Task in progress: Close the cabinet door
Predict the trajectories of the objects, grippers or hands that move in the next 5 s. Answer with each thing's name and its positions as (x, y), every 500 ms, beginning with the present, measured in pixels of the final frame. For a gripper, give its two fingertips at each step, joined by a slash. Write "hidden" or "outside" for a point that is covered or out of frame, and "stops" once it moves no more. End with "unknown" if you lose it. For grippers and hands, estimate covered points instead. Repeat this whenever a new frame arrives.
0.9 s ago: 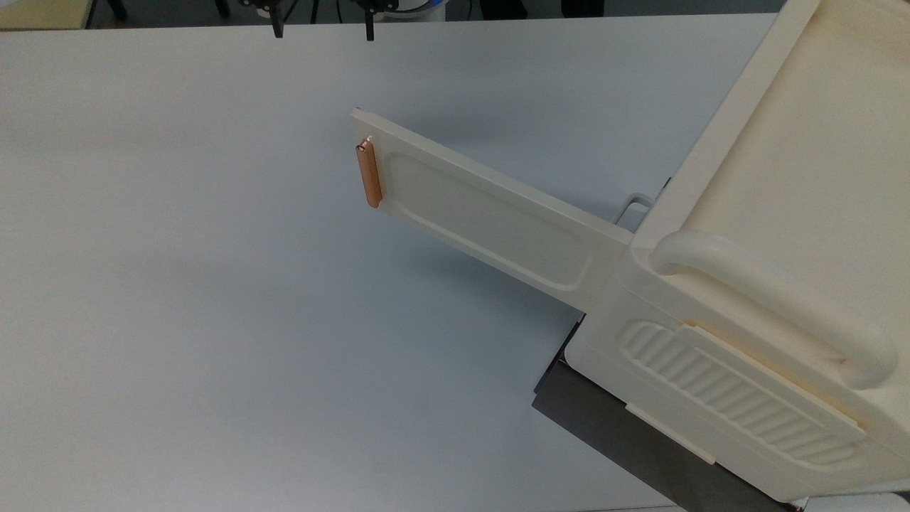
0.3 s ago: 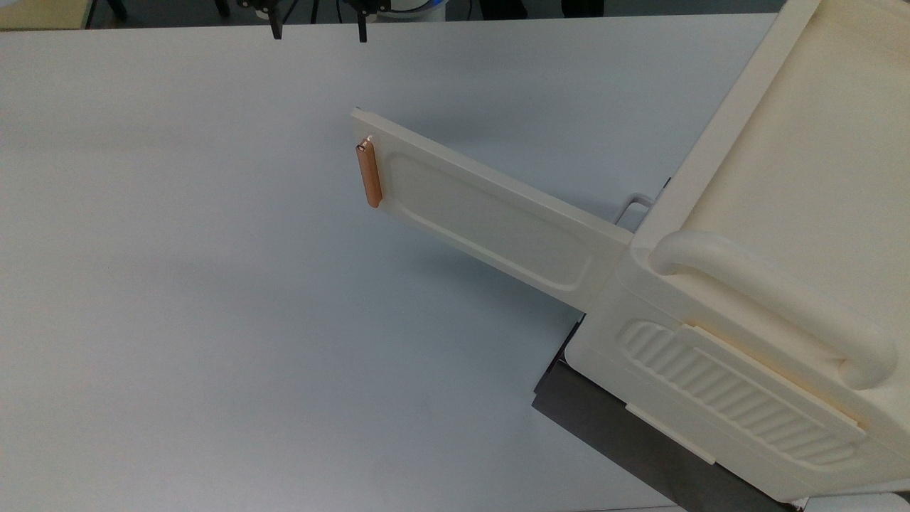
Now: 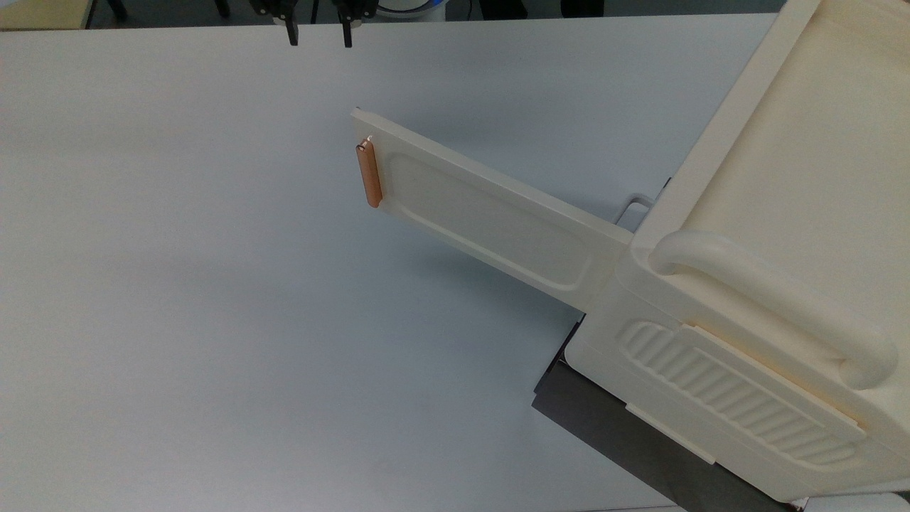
cream cabinet door with copper handle: (486, 215) (486, 215) (486, 215) (486, 215) (486, 215) (486, 215) (486, 215) (492, 210) (560, 177) (628, 158) (671, 166)
gripper: (299, 45)/(349, 46) (323, 46)/(324, 46) (306, 74)/(307, 74) (335, 146)/(336, 146) (476, 144)/(476, 144) (494, 99)/(495, 99) (393, 152)/(394, 152) (391, 181)/(392, 181) (532, 109)/(533, 109) (609, 87)/(610, 87) (697, 88)/(697, 88)

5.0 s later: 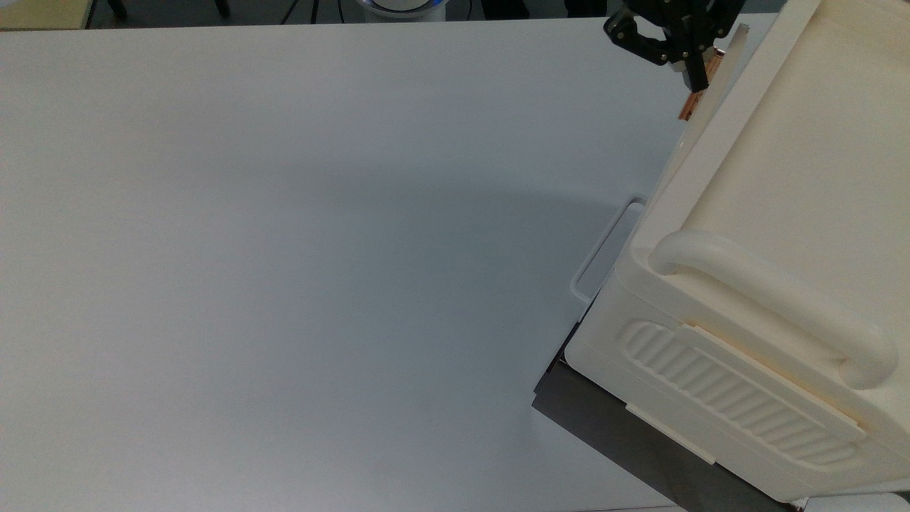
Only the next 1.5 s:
gripper: (700, 89)/(701, 88) (718, 106)/(719, 105) (593, 125)/(594, 124) (383, 87)/(384, 86)

